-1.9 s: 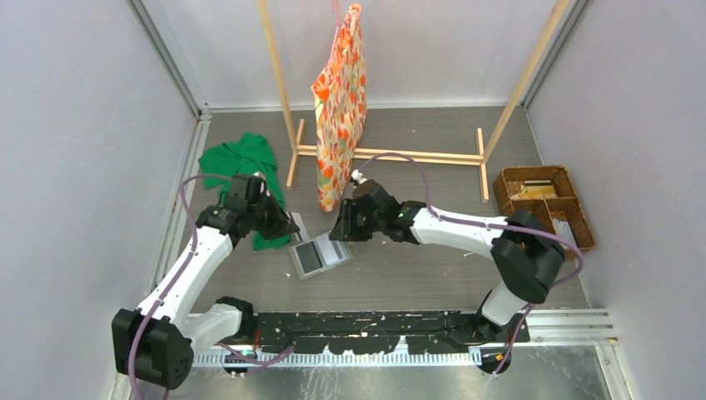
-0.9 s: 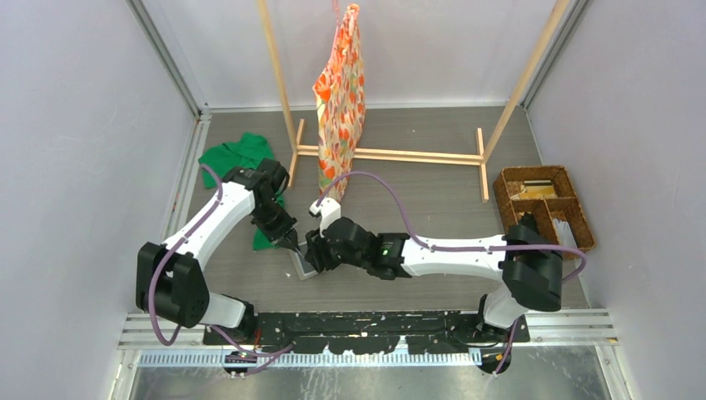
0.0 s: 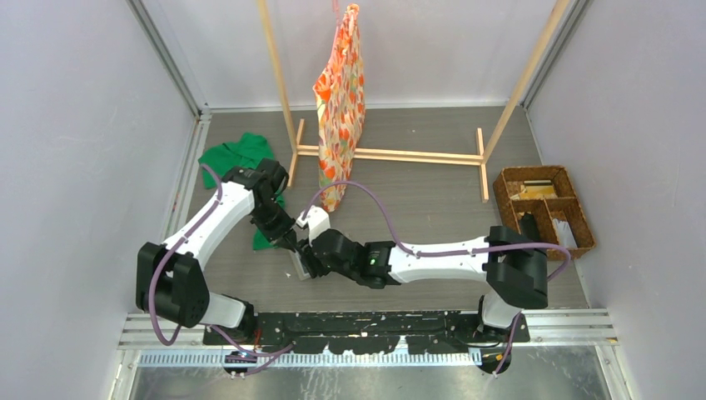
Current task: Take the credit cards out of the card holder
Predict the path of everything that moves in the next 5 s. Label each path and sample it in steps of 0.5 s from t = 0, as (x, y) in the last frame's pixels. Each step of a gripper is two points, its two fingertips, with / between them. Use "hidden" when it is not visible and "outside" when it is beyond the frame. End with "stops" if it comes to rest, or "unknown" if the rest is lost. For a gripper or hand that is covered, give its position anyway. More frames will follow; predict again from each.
robot's left gripper: (296, 250)/(297, 250) (298, 251)/(298, 251) (298, 250)/(299, 250) (302, 244)/(305, 241) (302, 226)/(315, 215) (303, 215)/(315, 205) (306, 214)/(317, 205) (310, 212)/(320, 204) stops
robot's right gripper: (302, 260)/(313, 250) (294, 261)/(305, 251) (300, 256)/(301, 255) (307, 252)/(307, 252) (341, 245)/(341, 245) (465, 206)/(465, 206) (534, 207)/(534, 208) (546, 205)/(546, 206) (553, 215)/(553, 215) (558, 239)/(558, 239) (564, 236)/(564, 236)

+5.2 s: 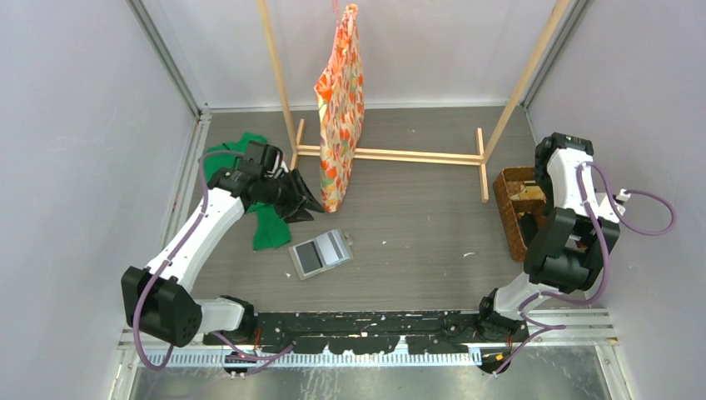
robot's left gripper: (314, 217)/(323, 209) (316, 218)/(325, 211) (317, 221)/(325, 214) (318, 222)/(326, 215) (321, 222)/(330, 216) (323, 224)/(333, 217) (298, 228)/(314, 218) (292, 262)/(308, 252) (303, 253)/(318, 242) (299, 255)/(314, 243) (297, 260)/(311, 248)
robot's right gripper: (569, 227)/(569, 227) (573, 212)/(573, 212) (567, 226)/(567, 226) (567, 229)/(567, 229) (577, 215)/(571, 224) (574, 197)/(567, 214) (473, 154)/(491, 169) (362, 228)/(383, 226) (333, 246)/(352, 247) (330, 243)/(342, 244) (327, 245)/(338, 246)

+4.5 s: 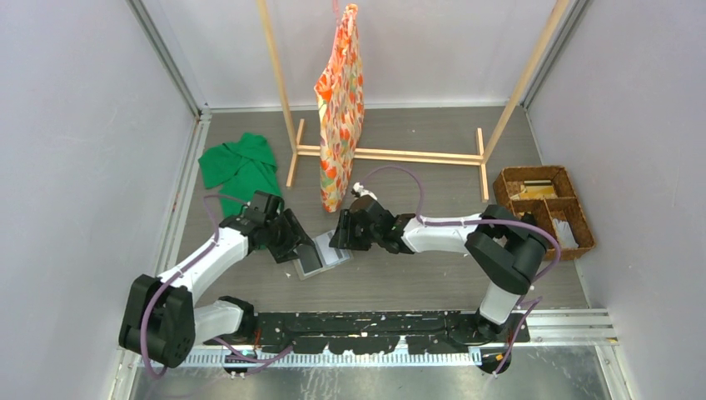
robot's left gripper: (298, 255)/(312, 243) (297, 260)/(311, 248) (295, 259)/(309, 247) (273, 249)/(286, 235) (283, 245)/(295, 232) (289, 252)/(300, 240) (286, 257)/(291, 252) (287, 261)/(290, 258) (291, 260)/(294, 257) (291, 259)/(294, 256) (285, 257)/(289, 253)
robot's right gripper: (331, 244)/(343, 245) (326, 245)/(336, 245) (316, 245)/(325, 246) (296, 248)/(305, 248) (316, 248)/(326, 248) (320, 242)/(325, 243) (307, 250)/(312, 251) stops

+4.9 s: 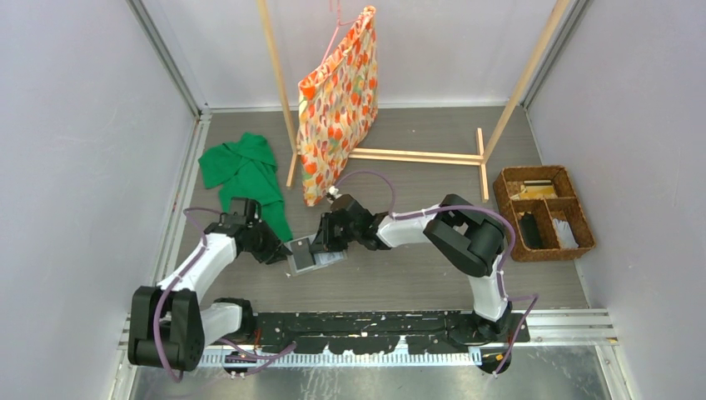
grey card holder: (316, 253) (317, 252) (318, 252) (319, 251) (321, 251) (323, 250) (324, 249) stops
robot's left gripper: (286, 256)/(290, 253) (287, 262)/(290, 259) (284, 254)/(288, 250) (291, 258)/(295, 255) (294, 260)/(298, 257) (297, 259)/(301, 256) (299, 258)/(302, 255) (300, 258)/(303, 255) (301, 257)/(306, 254) (301, 258)/(306, 255) (304, 253)/(309, 250)
robot's right gripper: (312, 249)/(315, 249) (311, 249)/(316, 249) (313, 248)/(318, 249) (315, 247)/(320, 248) (315, 247)/(321, 248) (318, 246)/(324, 247) (320, 244)/(324, 245) (319, 245)/(323, 246) (329, 244)/(330, 245) stops

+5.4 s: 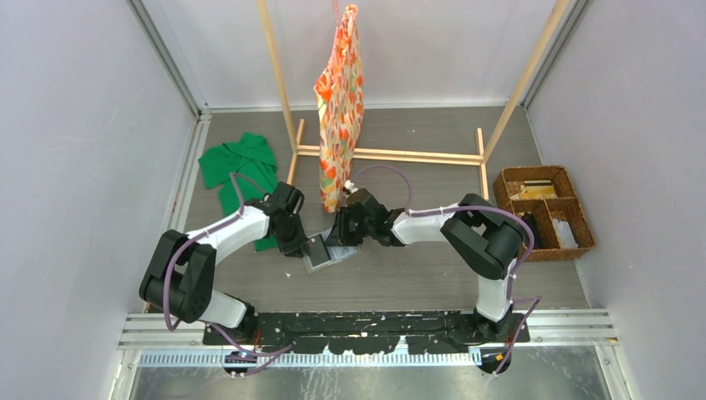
grey card holder: (330, 248) (332, 246) (337, 247) (340, 249) (342, 248) (344, 248) (344, 248) (344, 248) (344, 248) (339, 248) (336, 247)
robot's left gripper: (303, 255)/(308, 253) (310, 253)/(315, 251) (312, 252)/(317, 250) (315, 250)/(319, 248) (316, 250)/(320, 248) (319, 250)/(324, 248) (320, 249)/(324, 247) (316, 245)/(323, 242) (311, 254)/(318, 250) stops
robot's right gripper: (326, 243)/(329, 243) (325, 242)/(330, 243) (331, 242)/(331, 242) (354, 228)/(354, 228) (335, 241)/(339, 242) (336, 241)/(342, 243) (339, 242)/(346, 244) (360, 226)/(368, 228) (362, 237)/(371, 239) (353, 245)/(362, 246) (345, 246)/(354, 247)

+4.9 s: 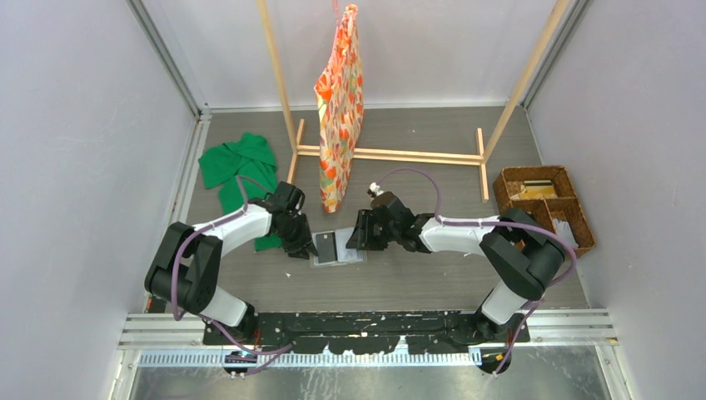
silver card with black stripe: hidden hidden (319, 245) (319, 245) (321, 245) (322, 243) (324, 243) (329, 242) (344, 241) hidden (434, 188)
robot's left gripper: (310, 257)/(317, 253) (300, 255)/(307, 252) (278, 238)/(286, 233) (302, 252)/(307, 249) (305, 250)/(309, 247) (308, 249)/(312, 246) (310, 248)/(314, 245) (310, 247)/(314, 245) (308, 247)/(312, 245) (300, 240)/(305, 237) (296, 243)/(301, 240)
robot's right gripper: (346, 246)/(355, 247) (312, 239)/(321, 238) (312, 241)/(321, 239) (330, 236)/(336, 236) (328, 239)/(333, 240) (327, 241)/(332, 242) (331, 242)/(332, 243) (337, 241)/(337, 241) (352, 241)/(352, 242) (371, 218)/(371, 218) (422, 201)/(422, 201)

